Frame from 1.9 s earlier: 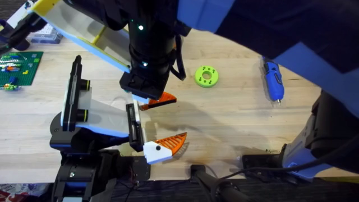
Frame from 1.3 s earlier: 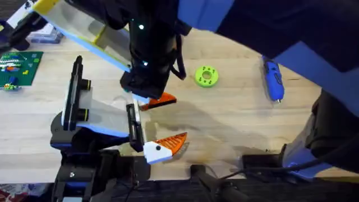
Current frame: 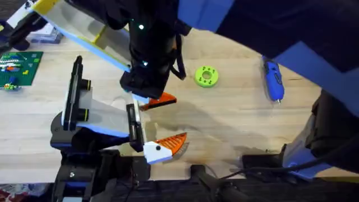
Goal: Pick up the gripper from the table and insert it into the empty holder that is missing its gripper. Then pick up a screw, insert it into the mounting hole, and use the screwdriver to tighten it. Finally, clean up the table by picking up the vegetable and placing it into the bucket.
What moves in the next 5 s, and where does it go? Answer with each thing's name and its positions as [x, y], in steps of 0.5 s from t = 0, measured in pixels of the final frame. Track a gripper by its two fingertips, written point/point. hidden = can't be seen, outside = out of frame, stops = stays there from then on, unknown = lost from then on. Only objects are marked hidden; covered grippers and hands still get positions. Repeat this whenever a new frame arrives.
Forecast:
right gripper: [147, 99]/[149, 96] [147, 100]/[149, 97] [147, 100]/[149, 97] [147, 100]/[149, 97] [147, 100]/[149, 97] [147, 100]/[149, 97] [147, 100]/[149, 97] [147, 100]/[149, 97] [147, 100]/[149, 97] [147, 102]/[150, 95] [145, 111]/[153, 86]

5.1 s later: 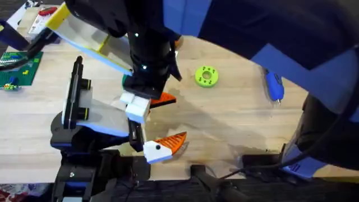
right gripper: [145, 113]/[154, 84] [143, 112]/[155, 77] [142, 111]/[154, 76] [145, 114]/[158, 79] [146, 110]/[156, 81] [147, 103]/[152, 90] [148, 98]/[151, 94] [148, 98]/[150, 94] [147, 98]/[149, 94] stops

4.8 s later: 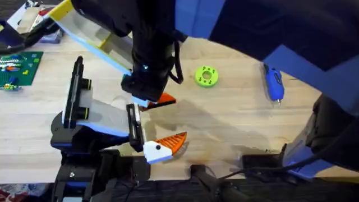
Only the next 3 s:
orange gripper finger: [158, 102] [158, 102] [158, 101] [158, 101] [158, 100] [159, 103] [164, 114]
small black screw: hidden hidden hidden hidden [148, 97] [148, 100] [151, 112]
left gripper: [176, 102]/[187, 132] [176, 102]/[187, 132] [176, 102]/[187, 132] [176, 101]/[187, 131] [176, 101]/[187, 131] [177, 103]/[186, 127] [181, 113]/[181, 114]
right gripper: [146, 100]/[149, 97] [146, 100]/[149, 97] [144, 109]/[153, 86] [146, 107]/[159, 73] [154, 90]/[171, 57] [161, 73]/[182, 44] [161, 72]/[181, 43]

